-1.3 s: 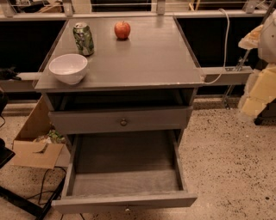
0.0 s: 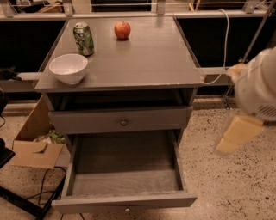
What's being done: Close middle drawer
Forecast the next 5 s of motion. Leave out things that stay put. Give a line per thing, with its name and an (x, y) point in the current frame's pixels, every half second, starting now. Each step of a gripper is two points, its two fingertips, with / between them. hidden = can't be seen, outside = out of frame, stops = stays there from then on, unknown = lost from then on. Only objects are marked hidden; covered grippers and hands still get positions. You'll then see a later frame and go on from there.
robot gripper: (227, 72)/(220, 153) (208, 112)/(199, 181) (200, 136)/(191, 199) (197, 157)/(190, 209) (190, 190)/(190, 215) (185, 214)/(189, 218) (177, 214)/(179, 218) (173, 213)/(173, 218) (173, 212)/(172, 218) (163, 209)/(161, 218) (158, 204)/(154, 214)

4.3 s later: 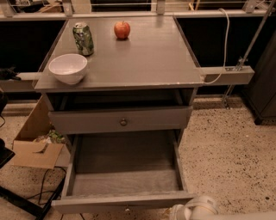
gray wooden drawer: (125, 173) (125, 170) (125, 167) (125, 162) (124, 156) (124, 148) (124, 145) (124, 144) (124, 143) stops
robot gripper: (165, 211)/(163, 218) (160, 206)/(157, 215) (157, 200)/(154, 209) (155, 193)/(152, 201) (148, 184)/(147, 189) (147, 170)/(146, 176) (145, 162)/(144, 167) (144, 156)/(142, 161) (143, 154)/(141, 164) (142, 153)/(141, 169) (143, 151)/(141, 173)

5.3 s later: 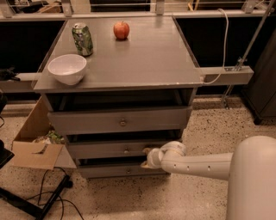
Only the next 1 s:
robot gripper: (144, 151)/(141, 166) (149, 165)/(148, 170) (160, 178)/(159, 184)

